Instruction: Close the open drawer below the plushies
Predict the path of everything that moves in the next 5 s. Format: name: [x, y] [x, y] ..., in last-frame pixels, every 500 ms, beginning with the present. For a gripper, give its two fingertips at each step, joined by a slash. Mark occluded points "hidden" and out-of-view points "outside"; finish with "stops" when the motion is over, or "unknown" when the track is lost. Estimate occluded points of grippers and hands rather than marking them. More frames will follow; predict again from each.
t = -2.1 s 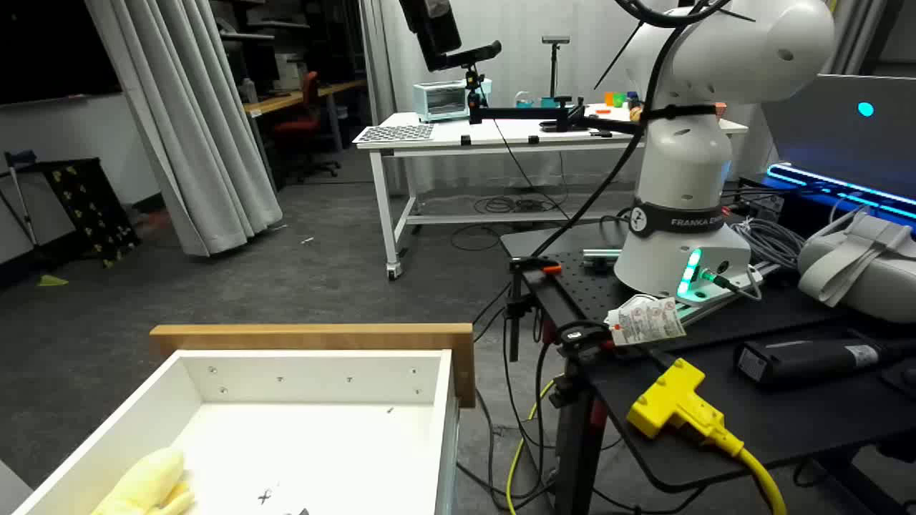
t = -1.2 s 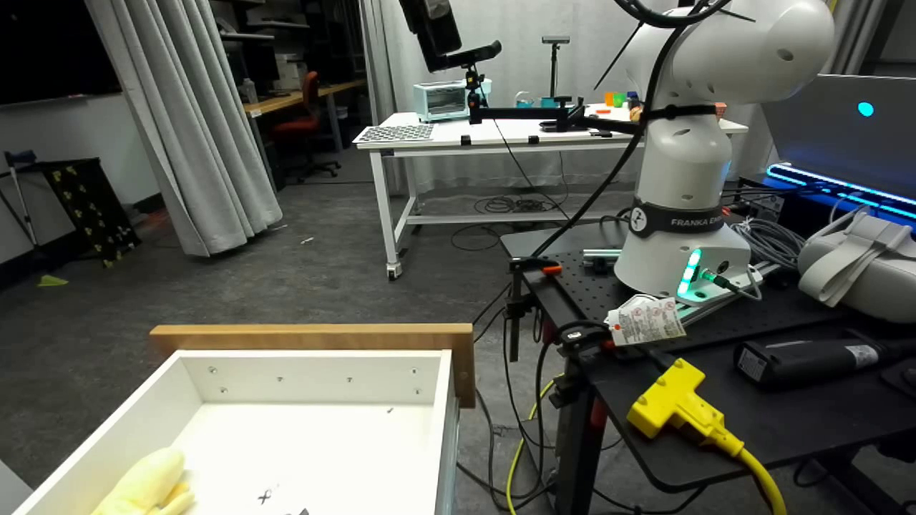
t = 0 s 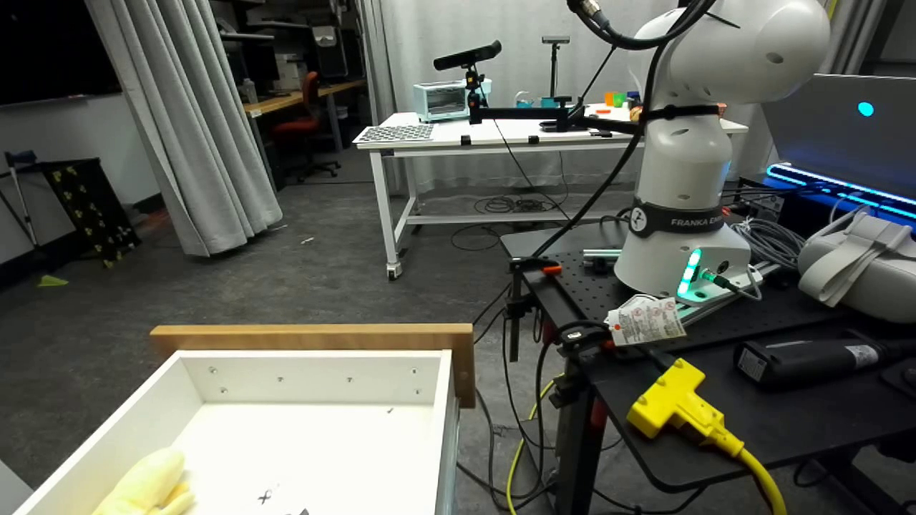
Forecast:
white drawer with wooden front: [272, 426] [272, 426] [272, 426] [272, 426] [272, 426] [272, 426] [272, 426] [272, 426] [272, 426] [271, 428] [261, 452]
yellow plush toy: [146, 489] [146, 489] [146, 489] [146, 489] [146, 489] [146, 489] [146, 489] [146, 489] [146, 489] [144, 491] [120, 512]
gripper: [353, 75]/[336, 75] [342, 88]/[321, 90] [295, 135]/[262, 146] [283, 178]/[249, 197] [276, 192]/[242, 212] [279, 200]/[247, 221] [279, 236]/[254, 261] [281, 278]/[265, 301] [275, 314]/[272, 321] [267, 336]/[267, 337] [252, 362]/[252, 362]

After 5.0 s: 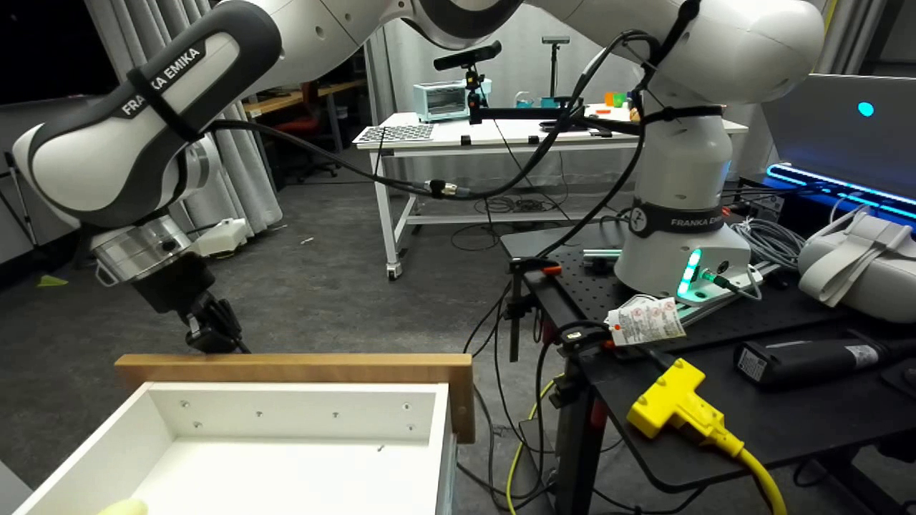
white drawer with wooden front: [261, 452] [239, 498] hidden hidden hidden hidden hidden hidden hidden hidden hidden
gripper: [252, 362]/[252, 362] [230, 431]/[230, 431] [196, 509]/[196, 509] outside outside outside outside outside outside outside outside

